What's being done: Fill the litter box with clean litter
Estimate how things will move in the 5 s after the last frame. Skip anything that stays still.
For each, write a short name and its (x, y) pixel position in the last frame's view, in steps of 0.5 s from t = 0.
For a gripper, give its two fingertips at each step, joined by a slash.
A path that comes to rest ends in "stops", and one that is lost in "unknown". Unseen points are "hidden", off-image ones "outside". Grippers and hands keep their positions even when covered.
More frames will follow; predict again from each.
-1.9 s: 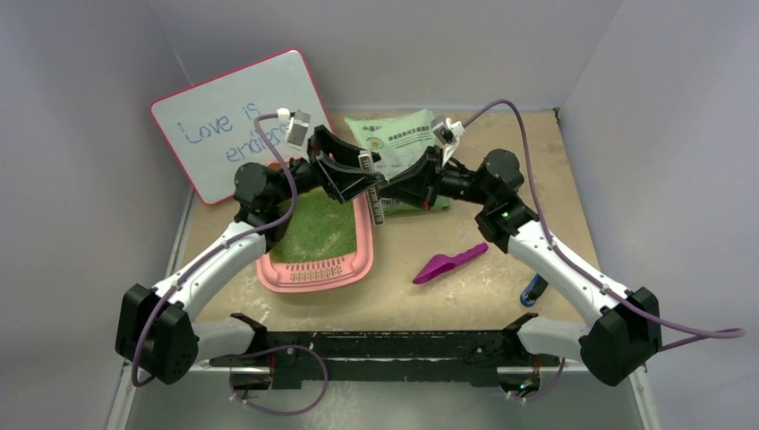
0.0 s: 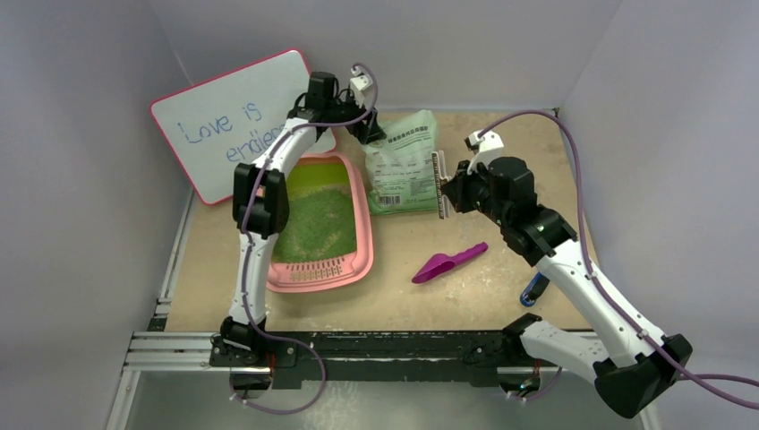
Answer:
robot's left gripper: (373, 118)/(387, 136) (383, 117)/(390, 128) (375, 118)/(383, 127) (380, 128)/(385, 135) (393, 125)/(392, 126) (384, 113)/(380, 124) (360, 110)/(355, 119) (334, 85)/(328, 115) (232, 86)/(251, 120) (160, 97)/(193, 92) (268, 119)/(299, 117)

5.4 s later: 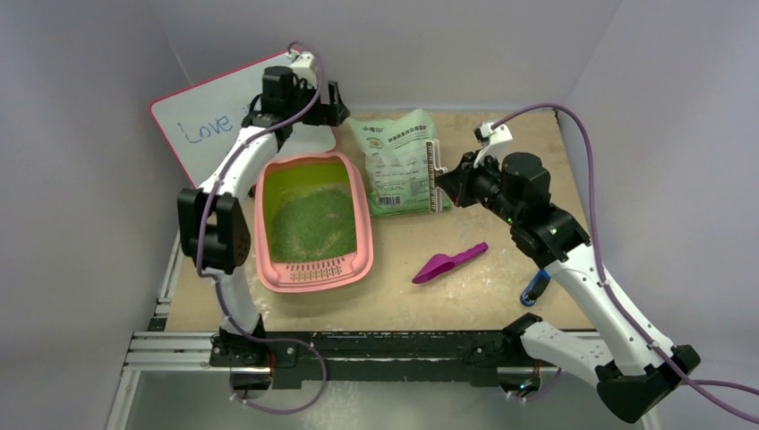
green litter bag: (401, 164) (401, 164) (402, 164) (404, 166) (404, 169) (405, 181) (406, 194) stops
long bag sealing clip: (434, 176) (432, 176) (431, 176) (434, 175) (442, 171) (439, 164) stops
robot's left gripper: (319, 109)/(348, 113) (351, 112)/(375, 117) (362, 122)/(381, 128) (372, 129)/(380, 133) (378, 136)/(379, 137) (391, 150)/(391, 150) (385, 164)/(386, 164) stops
robot's right gripper: (441, 176)/(442, 175) (439, 175)/(440, 175) (438, 176)/(439, 176) (439, 177)/(440, 176) (448, 170)/(449, 170) (460, 155)/(461, 154) (453, 158)/(453, 156) (454, 170)/(454, 169) (449, 160)/(449, 159) (442, 166)/(442, 165) (450, 170)/(450, 169)

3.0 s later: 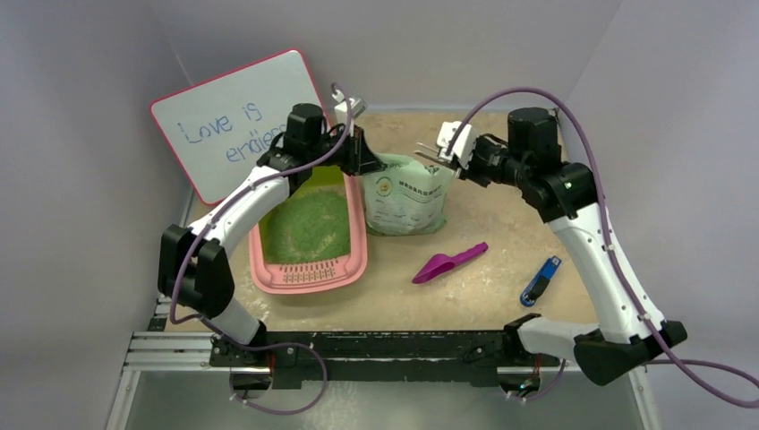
robot's left gripper: (385, 164)/(385, 164) (384, 158)/(385, 158) (386, 161)/(387, 161) (387, 163)/(388, 163) (389, 162)/(390, 162) (391, 158)/(391, 158) (392, 157)/(393, 157) (393, 156)/(394, 156) (395, 155)/(395, 155) (395, 154)/(396, 154) (395, 148)/(395, 148)
robot's right gripper: (452, 159)/(453, 158) (454, 170)/(454, 168) (448, 161)/(448, 159) (442, 167)/(442, 166) (450, 171)/(450, 169) (446, 171)/(446, 170) (466, 178)/(466, 176) (481, 178)/(481, 177) (479, 186)/(480, 185) (481, 175)/(481, 174) (461, 156)/(461, 155)

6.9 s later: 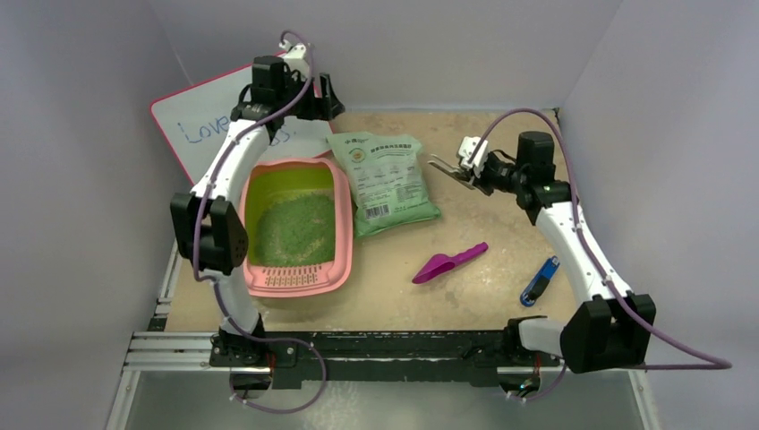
green litter bag: (385, 183) (385, 182) (387, 181) (387, 181) (389, 181) (393, 188) (396, 205) (392, 211) stops
long bag sealing clip: (451, 172) (453, 168) (454, 166) (454, 166) (454, 166) (457, 165) (456, 162) (447, 179) (435, 192) (452, 182) (463, 177)
robot's left gripper: (322, 106)/(346, 109) (323, 135)/(346, 132) (333, 141)/(351, 135) (339, 143)/(354, 137) (356, 132)/(358, 131) (368, 128)/(368, 127) (382, 158)/(383, 158) (371, 170)/(372, 170) (373, 171)/(374, 172) (375, 175)/(376, 176) (376, 177)/(377, 178)
robot's right gripper: (458, 172)/(459, 170) (463, 167)/(463, 165) (464, 169)/(464, 168) (464, 169)/(464, 168) (463, 170)/(464, 169) (464, 170)/(465, 169) (464, 160)/(464, 159) (460, 179)/(460, 177) (440, 190)/(440, 188) (446, 179)/(447, 178) (466, 177)/(466, 176)

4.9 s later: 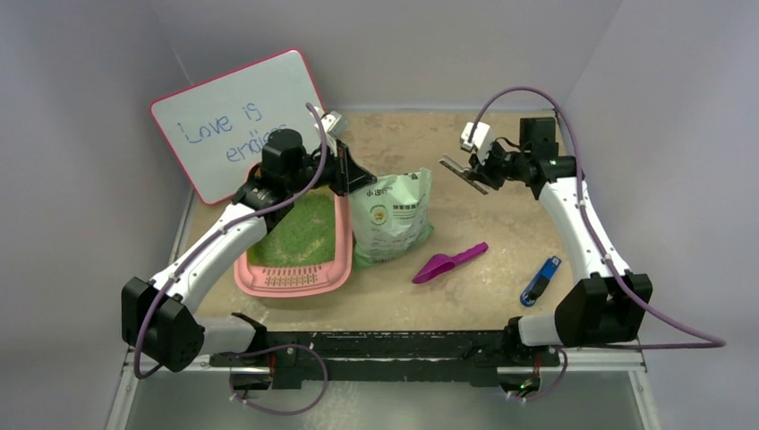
long bag sealing clip: (464, 175) (462, 182) (460, 190) (475, 180) (479, 172) (455, 182) (439, 183) (437, 176) (437, 171) stops
robot's left gripper: (376, 177)/(376, 177) (377, 178)/(378, 179) (384, 172)/(384, 172) (388, 169)/(388, 170) (388, 170)/(388, 171) (387, 169)/(388, 170) (386, 162)/(387, 163) (388, 165)/(389, 166) (390, 168)/(390, 169) (391, 168)/(391, 169) (392, 158)/(393, 159)
robot's right gripper: (469, 173)/(469, 172) (460, 184)/(460, 183) (465, 185)/(465, 184) (474, 181)/(474, 180) (485, 172)/(486, 171) (469, 174)/(469, 173) (446, 184)/(446, 183) (445, 174)/(446, 173) (445, 173)/(445, 172) (438, 169)/(438, 167) (438, 168)/(438, 167)

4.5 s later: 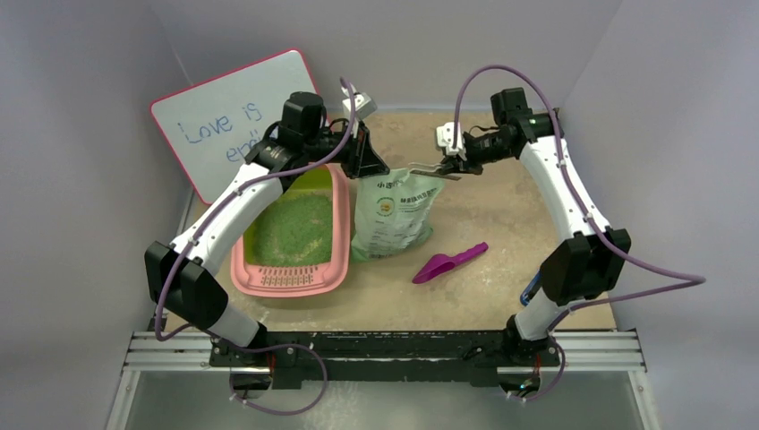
green litter bag: (394, 213) (387, 206) (380, 200) (378, 198) (379, 198) (380, 199) (382, 200) (384, 201) (396, 208) stops
long bag sealing clip: (434, 171) (436, 166) (437, 165) (436, 180) (437, 181) (438, 181) (439, 182) (441, 184) (457, 183) (467, 190) (472, 188)
robot's left gripper: (390, 168)/(391, 169) (391, 162)/(392, 163) (373, 137)/(387, 151) (305, 127)/(327, 125) (327, 147)/(344, 142) (342, 157)/(356, 154) (351, 164)/(359, 162) (366, 165)/(367, 165) (380, 184)/(381, 185) stops
robot's right gripper: (439, 169)/(439, 167) (437, 168)/(437, 167) (442, 166)/(442, 165) (443, 176)/(443, 175) (443, 179)/(443, 178) (444, 179)/(444, 178) (444, 181)/(444, 180) (445, 183)/(446, 182) (464, 178)/(464, 177) (472, 190)/(472, 188) (478, 186)/(478, 185)

